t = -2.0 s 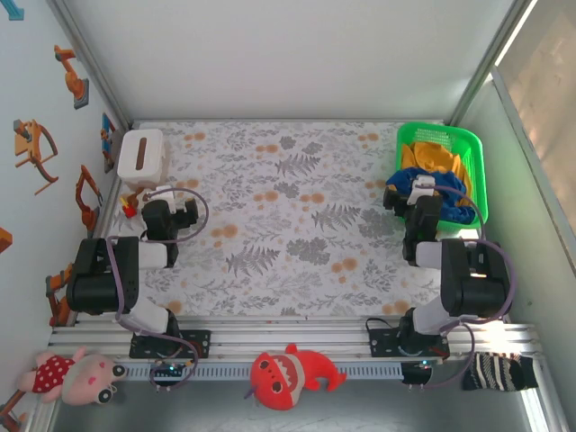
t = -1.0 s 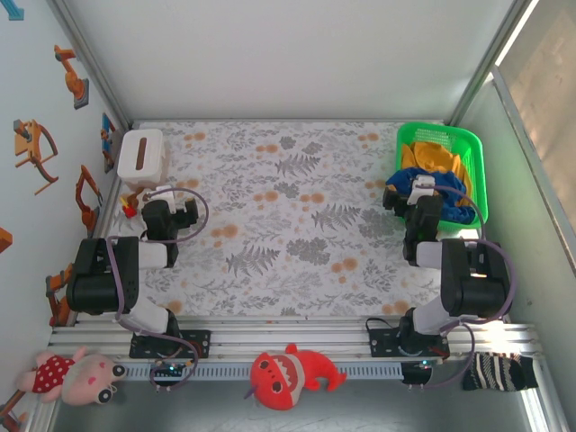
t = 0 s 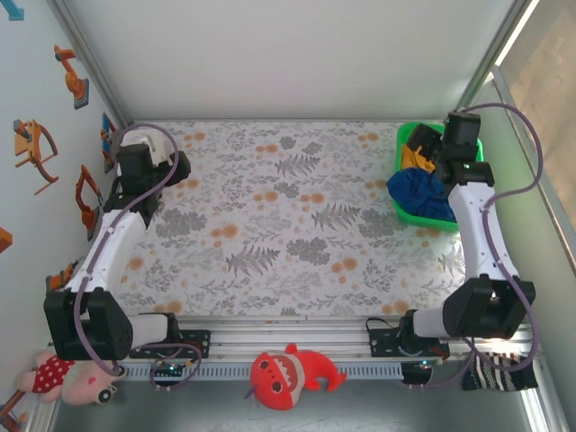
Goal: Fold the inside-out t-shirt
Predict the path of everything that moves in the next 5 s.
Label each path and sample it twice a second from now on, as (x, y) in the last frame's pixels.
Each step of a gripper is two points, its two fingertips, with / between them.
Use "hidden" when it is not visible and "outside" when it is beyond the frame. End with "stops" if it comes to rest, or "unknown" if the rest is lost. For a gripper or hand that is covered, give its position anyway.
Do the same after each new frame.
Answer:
blue t-shirt: (430, 193) (430, 193) (436, 184) (438, 179) (406, 151) (290, 137) (282, 170) (275, 204) (274, 211) (273, 205) (270, 192)
green plastic basket: (441, 176) (441, 176) (446, 167) (450, 163) stops
yellow garment: (436, 175) (436, 175) (442, 168) stops
robot's left gripper: (149, 170)/(180, 159) (186, 197)/(213, 188) (189, 205)/(217, 196) (188, 209)/(216, 200) (188, 210)/(216, 201) (182, 197)/(211, 187) (178, 200)/(207, 190) (186, 219)/(209, 205) (203, 225)/(224, 213) (214, 225)/(224, 219) (191, 148)/(191, 148)
robot's right gripper: (420, 135)/(449, 151) (419, 202)/(439, 215) (433, 194)/(440, 200) (434, 186)/(436, 188) (433, 130)/(433, 130) (340, 104)/(341, 104) (317, 171)/(331, 180) (272, 197)/(291, 199) (270, 192)/(287, 194) (272, 189)/(283, 192) (300, 147)/(300, 147)

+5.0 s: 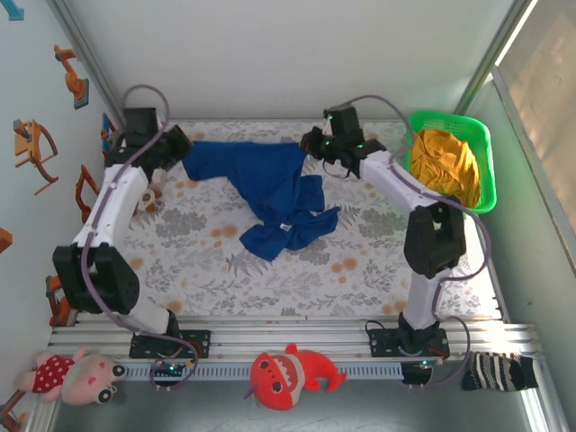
blue t-shirt: (270, 192) (292, 138) (283, 170) (286, 198) (288, 210) (288, 211) (288, 211) (261, 177) (237, 145) (295, 207) (295, 207)
robot's left gripper: (189, 145)/(189, 145) (164, 99)/(164, 99) (188, 100)/(188, 100) (297, 153)/(297, 153) (279, 167)/(301, 158) (202, 188)/(225, 171) (185, 189)/(206, 171) (173, 196)/(193, 175) (166, 197)/(185, 176) (171, 203)/(189, 182) (184, 205)/(204, 187)
robot's right gripper: (301, 144)/(301, 144) (343, 83)/(343, 83) (336, 123)/(348, 127) (352, 167)/(371, 173) (369, 170)/(389, 178) (292, 168)/(311, 169) (282, 181)/(283, 181) (250, 127)/(250, 127) (269, 97)/(269, 97) (337, 168)/(345, 173) (294, 151)/(307, 154)

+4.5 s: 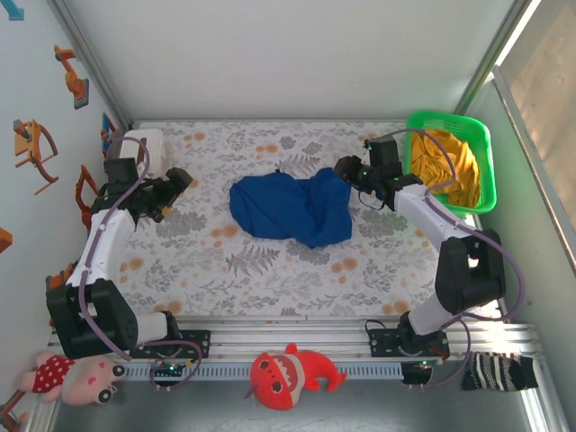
blue t-shirt: (295, 207) (295, 207) (295, 208) (295, 205) (297, 183) (303, 180) (304, 184) (306, 179) (288, 155) (278, 169) (276, 166)
robot's left gripper: (171, 203)/(189, 182) (184, 205)/(204, 186) (214, 202)/(236, 186) (234, 228)/(257, 216) (228, 217)/(252, 206) (212, 207)/(234, 192) (230, 201)/(250, 185) (249, 186)/(249, 186) (178, 81)/(178, 81) (183, 119)/(183, 119) (184, 96)/(184, 96)
robot's right gripper: (337, 168)/(345, 173) (295, 151)/(308, 154) (271, 171)/(284, 174) (279, 160)/(279, 160) (297, 94)/(297, 94) (321, 97)/(321, 97) (334, 105)/(334, 105) (350, 104)/(350, 104) (391, 91)/(391, 91) (397, 118)/(397, 118) (380, 104)/(380, 104)

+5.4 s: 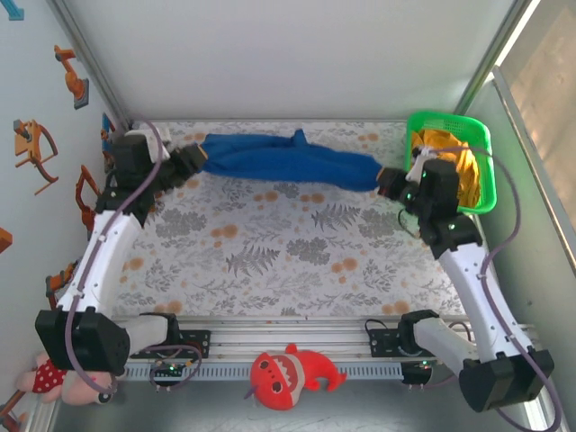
blue t-shirt: (288, 160) (275, 192) (275, 192) (275, 192) (275, 192) (275, 192) (277, 193) (279, 190) (289, 172) (279, 187) (270, 202)
robot's left gripper: (201, 157)/(205, 154) (184, 207)/(206, 190) (178, 188)/(198, 172) (191, 180)/(209, 170) (207, 182)/(210, 180) (200, 188)/(200, 188) (196, 214)/(196, 214) (189, 191)/(189, 191) (160, 132)/(160, 132) (181, 228)/(185, 221) (168, 208)/(182, 193)
robot's right gripper: (382, 171)/(382, 171) (375, 214)/(389, 221) (364, 204)/(378, 211) (363, 208)/(378, 215) (362, 204)/(376, 211) (335, 179)/(350, 184) (310, 165)/(325, 169) (316, 161)/(316, 161) (367, 75)/(367, 75) (337, 242)/(337, 242) (335, 228)/(351, 232)

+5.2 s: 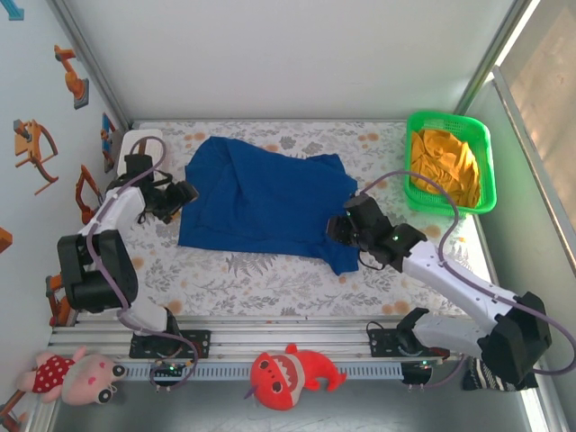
blue t-shirt: (270, 202) (270, 202) (270, 202) (270, 202) (270, 202) (270, 202) (268, 202) (268, 203) (267, 200) (288, 177) (290, 155)
robot's left gripper: (180, 211)/(194, 198) (192, 212)/(206, 204) (203, 212)/(208, 210) (194, 208)/(209, 201) (202, 211)/(208, 209) (199, 203)/(199, 203) (184, 208)/(184, 208) (185, 209)/(185, 209) (183, 207)/(183, 207) (164, 144)/(164, 144) (168, 133)/(168, 133)
robot's right gripper: (333, 226)/(349, 229) (336, 225)/(352, 228) (340, 226)/(357, 229) (342, 226)/(358, 229) (342, 225)/(359, 229) (334, 228)/(352, 230) (338, 219)/(352, 221) (339, 220)/(351, 223) (346, 203)/(346, 203) (400, 124)/(400, 124) (391, 123)/(391, 123)

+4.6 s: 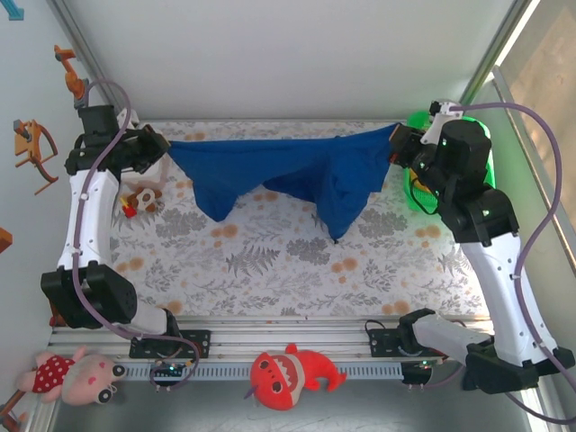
blue t-shirt: (292, 173) (290, 151) (288, 129) (275, 164) (281, 143) (292, 104) (290, 157) (293, 178) (294, 186) (294, 186) (287, 191)
robot's left gripper: (166, 145)/(166, 145) (159, 97)/(159, 97) (130, 52)/(130, 52) (155, 86)/(155, 86) (142, 16)/(142, 16) (166, 111)/(166, 111) (225, 232)/(225, 232) (224, 259)/(236, 252) (210, 195)/(237, 182) (215, 168)/(237, 155) (202, 182)/(218, 162)
robot's right gripper: (398, 129)/(398, 129) (396, 91)/(396, 91) (449, 68)/(449, 68) (416, 68)/(416, 68) (379, 20)/(379, 20) (400, 101)/(400, 101) (382, 231)/(382, 231) (395, 243)/(399, 249) (390, 220)/(397, 228) (360, 195)/(367, 202) (350, 207)/(357, 213)

